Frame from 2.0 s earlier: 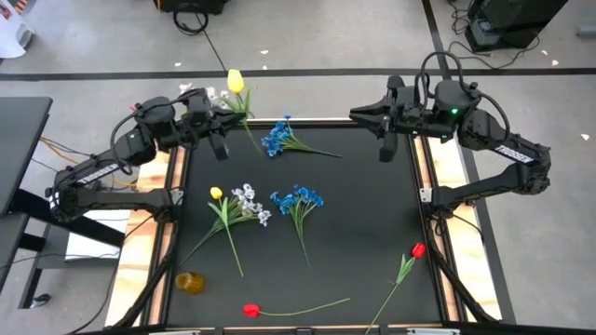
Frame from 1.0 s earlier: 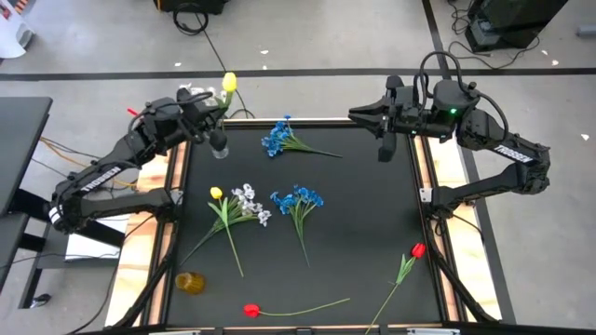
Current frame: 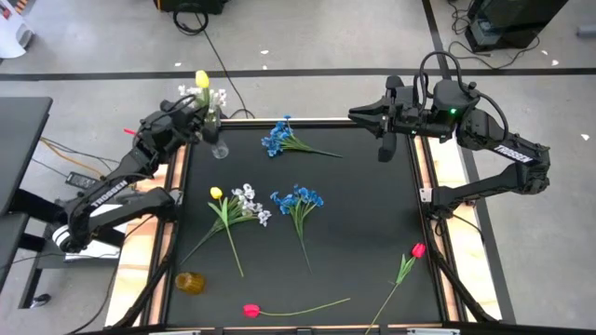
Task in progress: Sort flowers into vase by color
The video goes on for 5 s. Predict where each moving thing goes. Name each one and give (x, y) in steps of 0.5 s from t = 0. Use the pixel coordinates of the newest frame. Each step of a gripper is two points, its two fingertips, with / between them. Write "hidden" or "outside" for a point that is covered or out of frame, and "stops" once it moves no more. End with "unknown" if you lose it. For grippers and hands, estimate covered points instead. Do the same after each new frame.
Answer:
left gripper: (206, 105)/(209, 108) (203, 105)/(209, 110) (200, 105)/(209, 113) (200, 104)/(211, 115) (201, 102)/(214, 118) (220, 101)/(232, 116) (258, 125)/(264, 144) (284, 152)/(287, 173) (292, 182)/(286, 204) (293, 181)/(287, 203) (293, 175)/(288, 198)

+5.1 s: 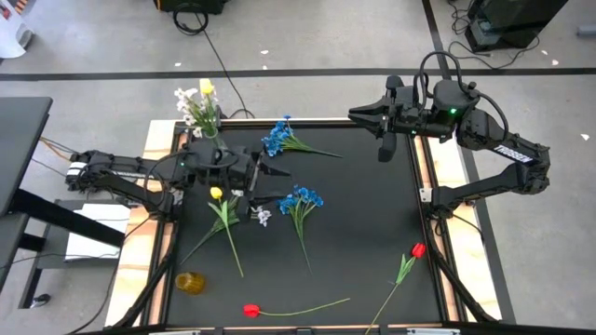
left gripper: (292, 174)/(288, 196) (291, 168)/(288, 191) (288, 159)/(287, 181) (282, 156)/(280, 180) (265, 174)/(266, 193) (244, 194)/(240, 208) (241, 196)/(235, 210) (238, 197)/(229, 211) (236, 197)/(225, 210) (237, 207)/(223, 217) (238, 231)/(222, 237)
right gripper: (349, 111)/(348, 116) (349, 111)/(348, 116) (349, 108)/(348, 113) (342, 105)/(341, 111) (306, 127)/(306, 130) (313, 128)/(313, 132) (309, 150)/(310, 154) (300, 181)/(302, 186) (294, 211)/(297, 216) (303, 222)/(306, 229) (302, 224)/(305, 232)

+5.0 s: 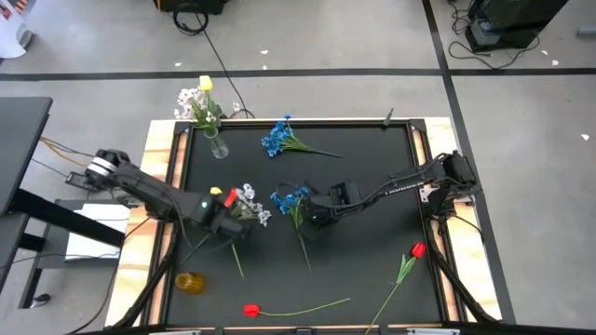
yellow tulip: (225, 224) (225, 224) (226, 224) (233, 218) (249, 203) (264, 188) (277, 178) (277, 187) (277, 196) stops
white flower bunch: (236, 216) (236, 216) (237, 216) (242, 216) (247, 219) (251, 221) stops
left gripper: (238, 231)/(222, 237) (237, 242)/(223, 248) (233, 241)/(229, 244) (237, 236)/(234, 238) (249, 223)/(247, 226) (261, 211)/(260, 214) (272, 202)/(272, 206) (275, 205)/(275, 213) (278, 208)/(278, 220) (279, 210)/(279, 217) (278, 207)/(278, 211)
right gripper: (302, 224)/(305, 232) (298, 229)/(303, 236) (298, 231)/(303, 238) (296, 228)/(300, 235) (286, 214)/(290, 220) (277, 199)/(279, 204) (270, 190)/(271, 193) (272, 198)/(274, 202) (275, 207)/(277, 211) (275, 206)/(278, 212) (284, 189)/(288, 201)

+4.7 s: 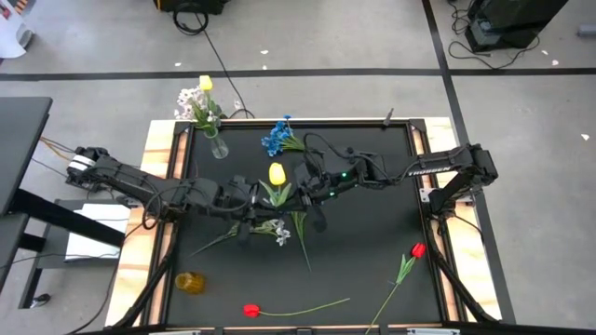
yellow tulip: (277, 195) (272, 194) (266, 189) (252, 168) (223, 130) (208, 114) (199, 101) (199, 101) (202, 108) (203, 113) (206, 124)
left gripper: (279, 210)/(279, 215) (277, 205)/(277, 209) (271, 200)/(271, 204) (258, 179)/(258, 183) (230, 142)/(231, 145) (213, 121)/(215, 125) (204, 107)/(206, 110) (204, 108)/(206, 112) (205, 115)/(208, 118) (204, 119)/(208, 123) (195, 114)/(209, 125)
right gripper: (275, 204)/(278, 212) (289, 181)/(292, 195) (328, 149)/(328, 163) (327, 146)/(327, 154) stops

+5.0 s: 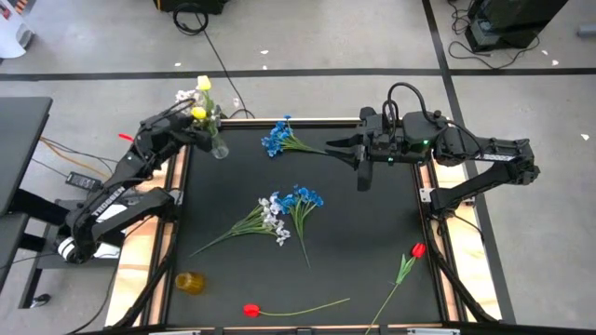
left gripper: (195, 114)/(209, 126) (183, 110)/(199, 126) (187, 115)/(203, 129) (170, 110)/(188, 129) (183, 112)/(193, 128) (226, 126)/(228, 143) (266, 139)/(264, 158) (285, 146)/(284, 164) (292, 147)/(293, 166) stops

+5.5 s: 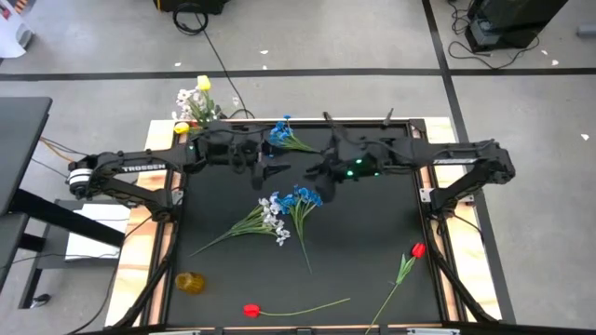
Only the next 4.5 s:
white flower bunch: (255, 223) (255, 223) (255, 223) (255, 223) (262, 222) (279, 219) (292, 205) (295, 188) (290, 186) (294, 188)
left gripper: (291, 150)/(291, 167) (254, 189)/(247, 203) (230, 200)/(219, 212) (214, 203)/(198, 214) (210, 203)/(194, 214) (217, 202)/(201, 213) (234, 193)/(225, 206) (255, 180)/(253, 196) (267, 179)/(266, 194) (266, 178)/(264, 192)
right gripper: (306, 170)/(304, 178) (289, 203)/(289, 213) (269, 217)/(272, 230) (252, 219)/(258, 232) (259, 222)/(262, 228) (272, 218)/(273, 222) (282, 204)/(283, 207) (286, 187)/(288, 190) (280, 182)/(283, 185) (281, 180)/(284, 182)

